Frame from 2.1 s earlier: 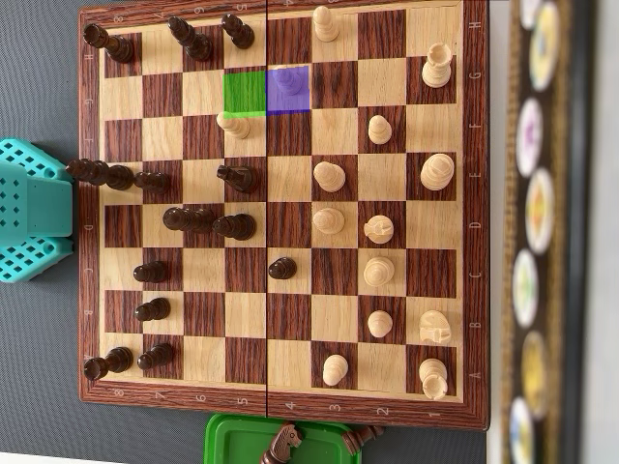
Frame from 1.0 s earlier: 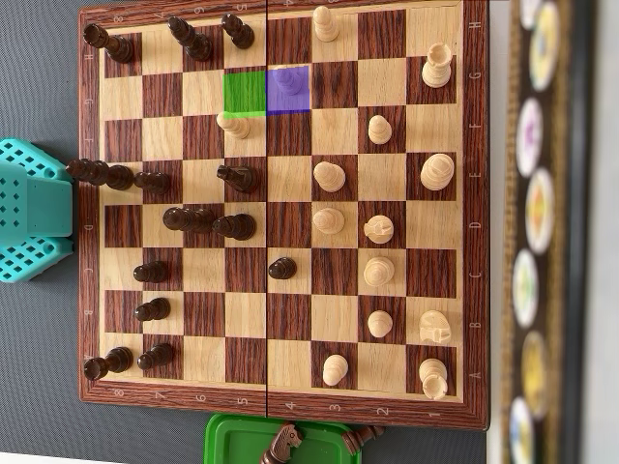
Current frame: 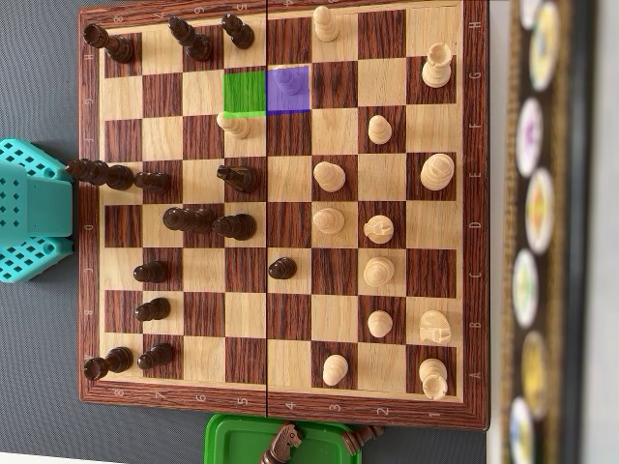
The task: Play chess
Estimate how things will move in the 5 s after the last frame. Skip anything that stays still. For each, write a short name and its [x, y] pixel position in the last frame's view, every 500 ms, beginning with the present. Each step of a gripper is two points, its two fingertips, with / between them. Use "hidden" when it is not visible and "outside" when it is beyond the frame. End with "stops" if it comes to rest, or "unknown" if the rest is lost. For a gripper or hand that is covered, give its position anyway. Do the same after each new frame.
gripper: outside outside outside outside outside outside outside [87, 102]/[92, 127] [229, 70]/[233, 92] [264, 75]/[266, 114] [282, 56]/[287, 100]

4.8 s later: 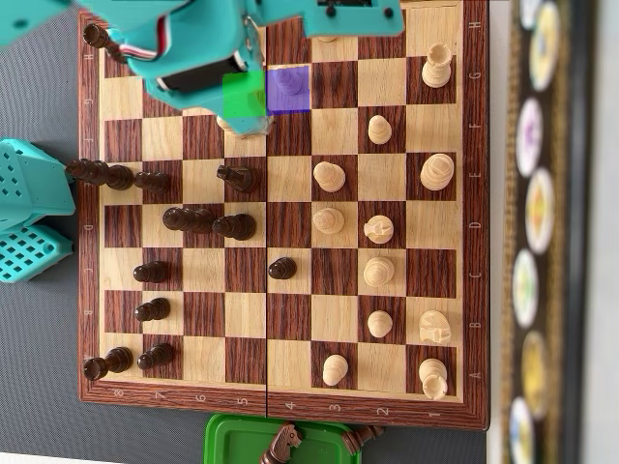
white chess pawn: [289, 80] [289, 80] [289, 80] [289, 80] [289, 80] [289, 80] [289, 80] hidden [230, 79] [234, 79] [240, 79]
gripper: [281, 56]/[286, 101] [283, 48]/[290, 90] [300, 46]/[306, 87] [305, 51]/[310, 81] [307, 55]/[311, 83] [307, 55]/[308, 62] [308, 40]/[309, 47] [264, 53]/[265, 60] [252, 65]/[253, 72] [249, 65]/[251, 72] [259, 54]/[260, 61]

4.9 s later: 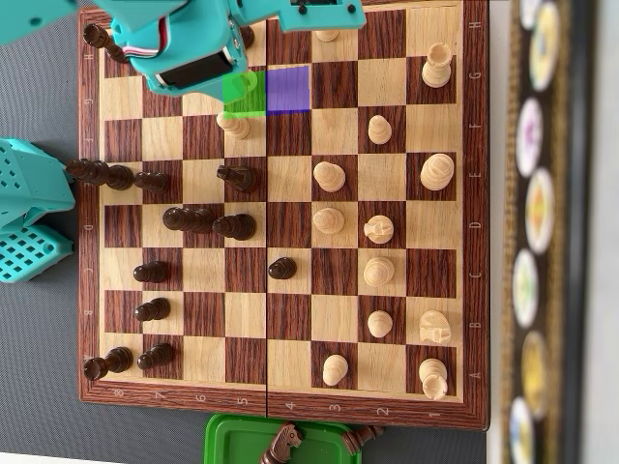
gripper: [259, 54]/[260, 61] [261, 62]/[262, 68] [264, 62]/[269, 90] [266, 51]/[271, 80] [257, 18]/[263, 54] [191, 101]/[191, 145] [142, 170]/[139, 211] [190, 160]/[192, 208] outside outside outside

